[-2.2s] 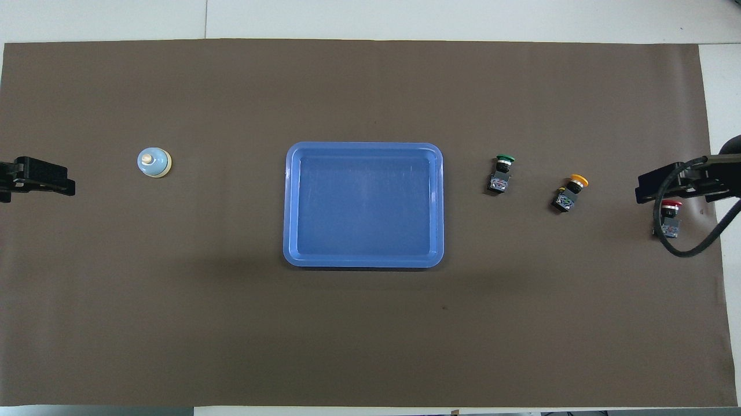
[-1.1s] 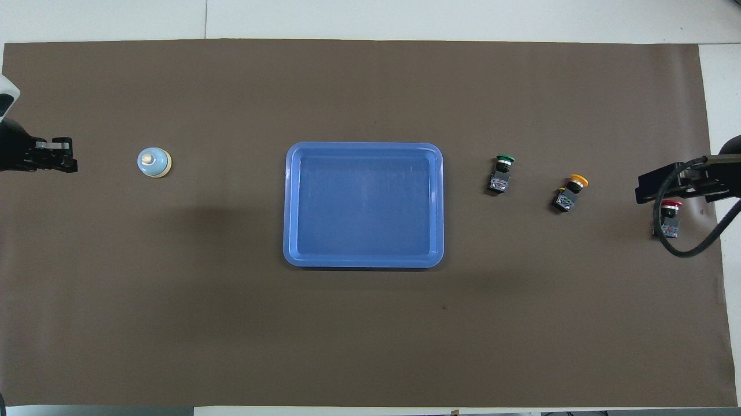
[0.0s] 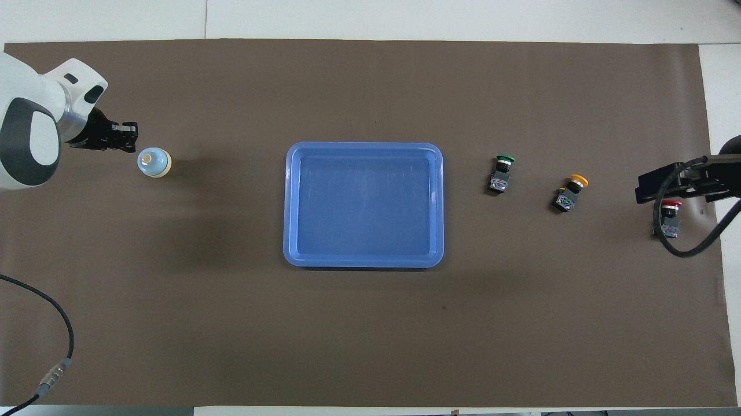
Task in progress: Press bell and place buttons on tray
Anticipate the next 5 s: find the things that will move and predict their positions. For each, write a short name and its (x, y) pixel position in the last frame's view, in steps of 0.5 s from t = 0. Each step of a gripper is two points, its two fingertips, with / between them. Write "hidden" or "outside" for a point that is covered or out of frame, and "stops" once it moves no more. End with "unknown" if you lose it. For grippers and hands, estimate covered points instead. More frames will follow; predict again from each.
robot's left gripper: (127, 148)/(127, 148) (138, 156)/(137, 156) (142, 158)/(141, 158) (115, 152)/(109, 153) (54, 169)/(0, 181) (45, 191)/outside (57, 190)/outside (59, 197)/outside stops
robot's right gripper: (707, 194)/(641, 195) (707, 194)/(641, 195) (707, 194)/(641, 195) (707, 195)/(641, 196) (707, 213)/(641, 214) (710, 213)/(645, 214) (693, 194)/(630, 195) (588, 191)/(536, 186) (525, 189)/(484, 180) (519, 193)/(481, 180) (512, 190)/(486, 181)

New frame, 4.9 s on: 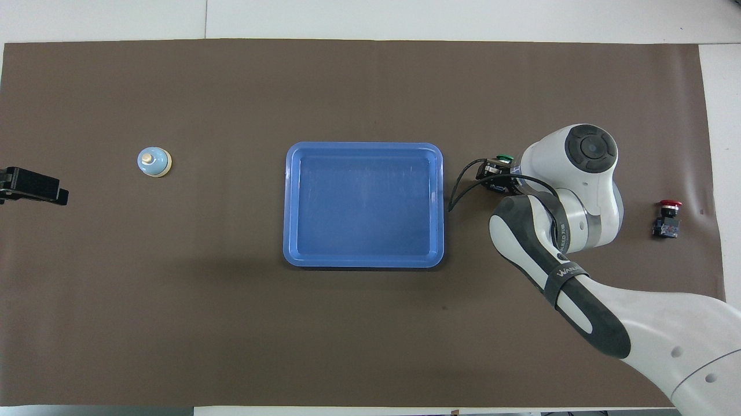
green push button: (501, 174) (500, 171) (492, 158) (399, 179) hidden (408, 188) stops
robot's right gripper: (516, 191)/(484, 180) (506, 186)/(490, 180) (474, 169)/(455, 166) (412, 190)/(393, 188) (416, 200)/(399, 197) (436, 195)/(399, 187) (512, 172)/(468, 157) (581, 166)/(538, 149) (589, 183)/(550, 164) (584, 199)/(548, 180) (582, 202)/(556, 188)

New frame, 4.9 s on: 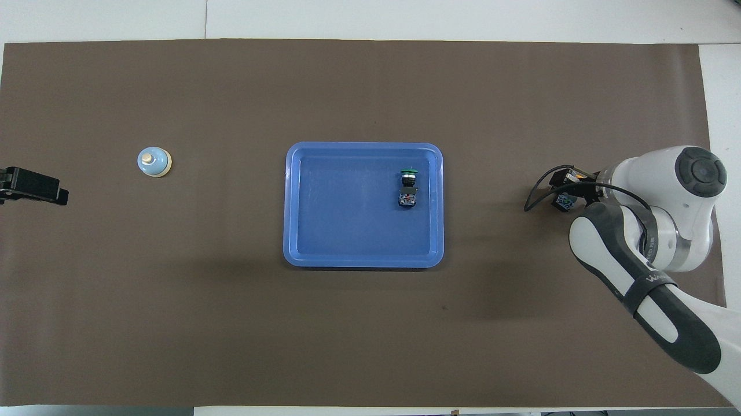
yellow push button: (570, 193) (565, 193) (518, 177) (440, 178) hidden hidden hidden (370, 210) stops
robot's right gripper: (587, 205)/(554, 187) (571, 199)/(556, 192) (543, 178)/(526, 171) (445, 178)/(427, 173) (376, 206)/(358, 204) (377, 211)/(360, 211) (384, 211)/(358, 210) (460, 178)/(418, 167) (577, 164)/(531, 154) (676, 176)/(629, 166) (712, 217)/(669, 205)

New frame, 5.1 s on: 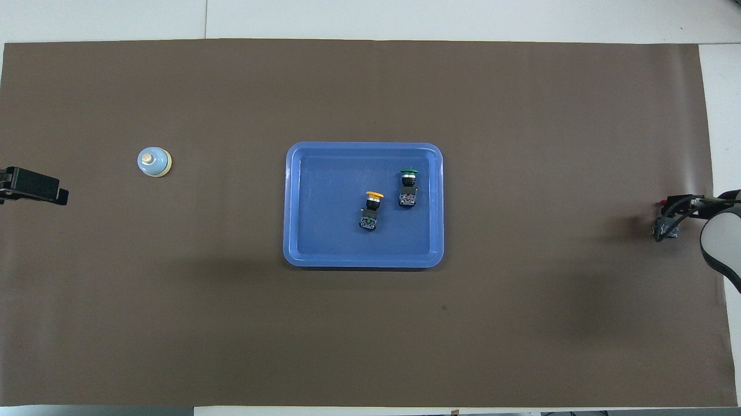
red push button: (668, 220) (668, 220) (667, 218) (649, 201) (632, 184) (562, 173) (442, 169) hidden hidden hidden hidden
robot's right gripper: (712, 220)/(668, 208) (701, 223)/(658, 212) (695, 228)/(653, 217) (681, 227)/(663, 223) (664, 204)/(645, 202) (574, 176)/(554, 173) (454, 177)/(434, 174) (377, 190)/(359, 185) (356, 196)/(338, 193) (339, 212)/(322, 210) (340, 217)/(315, 213)

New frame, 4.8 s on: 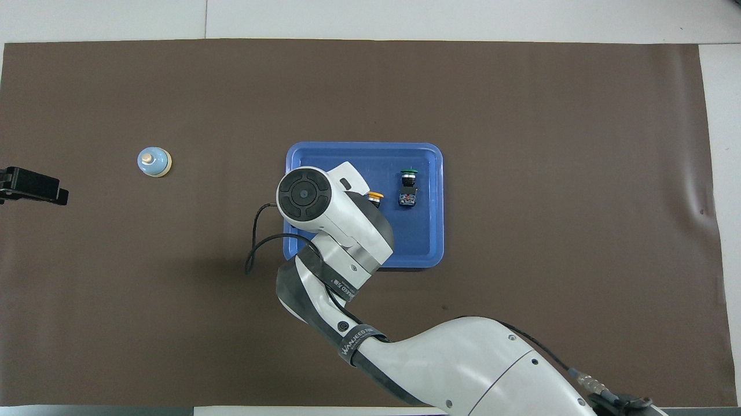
robot's left gripper: (57, 199)/outside (57, 199)/outside (57, 199)/outside (57, 199)/outside (57, 199)/outside (57, 199)/outside (63, 192)/(1, 192) (60, 189)/outside (61, 172)/(1, 175) (94, 153)/(89, 154) (115, 147)/(115, 147)
robot's right gripper: (337, 216)/(320, 214) (355, 211)/(315, 202) (434, 171)/(390, 156) (570, 143)/(517, 136) (669, 155)/(611, 152) (708, 205)/(643, 202) (716, 196)/(652, 192) stops

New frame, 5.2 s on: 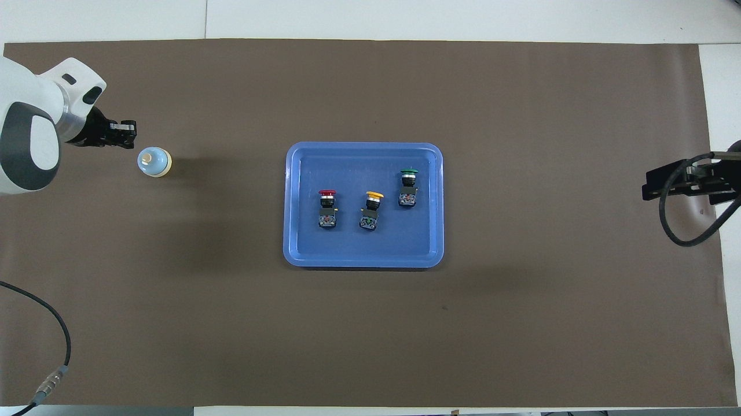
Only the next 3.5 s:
robot's left gripper: (124, 144)/(124, 144) (131, 146)/(131, 146) (139, 154)/(139, 154) (139, 151)/(139, 151) (81, 139)/(57, 144) (47, 161)/outside (49, 175)/outside (49, 177)/outside

